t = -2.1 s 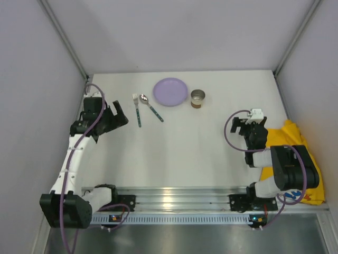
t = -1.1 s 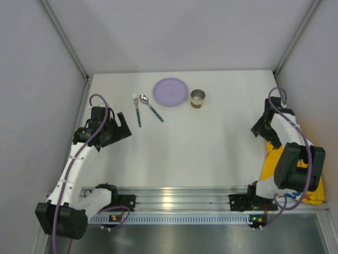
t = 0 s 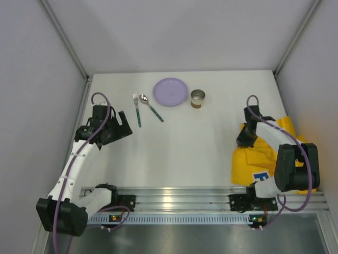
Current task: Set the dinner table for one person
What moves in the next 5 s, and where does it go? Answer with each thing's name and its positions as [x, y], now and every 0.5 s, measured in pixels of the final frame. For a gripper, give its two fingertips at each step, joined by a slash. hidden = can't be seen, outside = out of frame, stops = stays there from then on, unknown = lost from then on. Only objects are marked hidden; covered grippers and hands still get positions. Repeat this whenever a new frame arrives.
yellow cloth placemat: [272, 155] [227, 148] [200, 148] stops
green-handled spoon: [151, 107] [151, 107] [151, 107] [151, 107] [151, 107] [151, 107] [151, 107] hidden [179, 84] [235, 91] [235, 130]
robot's left gripper: [115, 138]/[131, 132] [108, 138]/[126, 131] [103, 139]/[121, 132] [112, 133]/[129, 126] [112, 128]/[129, 119] [109, 135]/[126, 126] [106, 144]/[124, 135] [104, 147]/[122, 139] [111, 144]/[129, 136] [133, 138]/[149, 133] [143, 142]/[153, 139]
robot's right gripper: [240, 147]/[240, 147] [182, 144]/[182, 144] [143, 135]/[159, 143] [151, 112]/[167, 117] [154, 108]/[167, 110] [153, 117]/[164, 116] [157, 116]/[162, 115] [157, 116]/[158, 116] [162, 82]/[163, 82] [236, 124]/[237, 124] [236, 141]/[237, 142]

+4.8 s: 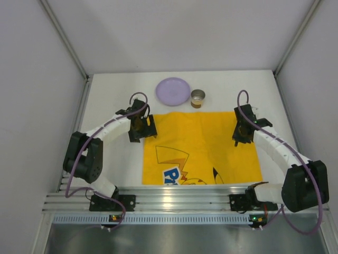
yellow cloth placemat: [201, 148] [201, 148] [195, 148] stops
green-handled spoon: [237, 129] [233, 133] [233, 132] [233, 136] [230, 142] [232, 146] stops
green-handled fork: [137, 110] [137, 110] [137, 110] [137, 110] [137, 110] [137, 110] [134, 109] [133, 111] [146, 131] [154, 149] [154, 149]
metal cup: [198, 98] [198, 98] [198, 98] [198, 98] [198, 98] [198, 98] [198, 98] [198, 99] [198, 99] [198, 98] [201, 89]
robot's left gripper: [140, 141]/[155, 137] [148, 142]/[151, 141] [145, 141]/[145, 141] [132, 142]/[147, 139] [123, 116]/[139, 109] [124, 117]/[139, 112] [133, 109]/[134, 109] [131, 104]/[131, 104] [150, 128]/[150, 128] [153, 145]/[156, 145] [149, 144]/[158, 144]
robot's right gripper: [238, 140]/[239, 140] [235, 142]/[235, 142] [235, 142]/[236, 142] [234, 147]/[235, 147] [231, 154]/[231, 154] [225, 158]/[244, 160] [224, 141]/[244, 143] [203, 102]/[220, 104] [196, 100]/[210, 103] [203, 101]/[204, 101] [208, 88]/[208, 88]

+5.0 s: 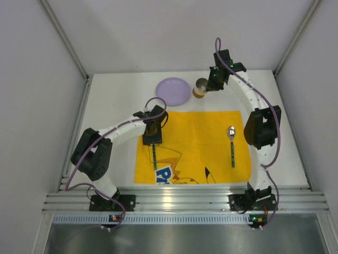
metal cup: [201, 88] [212, 112] [226, 118] stops
purple plate: [173, 91] [173, 91] [173, 91] [173, 91] [173, 91] [174, 91] [172, 84] [199, 132] [195, 144] [193, 146] [193, 146]
robot's left gripper: [150, 145]/[158, 144] [142, 125]/[160, 123] [130, 110]/[148, 105] [130, 96]/[147, 90] [146, 98]/[161, 93] [157, 100]/[164, 97] [159, 92]/[159, 92] [180, 123]/[180, 123] [169, 139]/[183, 140] [108, 120]/[127, 116] [108, 138]/[125, 136]
robot's right gripper: [207, 90]/[208, 90] [219, 111]/[220, 111] [234, 120]/[234, 120] [224, 120]/[240, 125] [231, 111]/[249, 117] [234, 126]/[253, 132] [235, 121]/[253, 127] [234, 112]/[252, 118] [235, 118]/[255, 124] [233, 120]/[251, 127] [234, 119]/[252, 124]

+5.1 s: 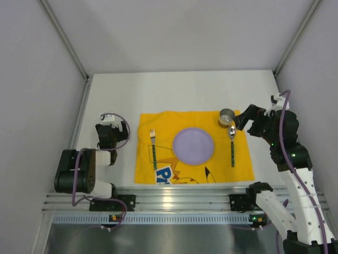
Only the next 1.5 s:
robot's left gripper: [109, 131]/[126, 128] [111, 124]/[128, 123] stops
robot's right gripper: [235, 117]/[253, 122] [234, 130]/[252, 133] [232, 128]/[251, 127] [234, 119]/[253, 119]

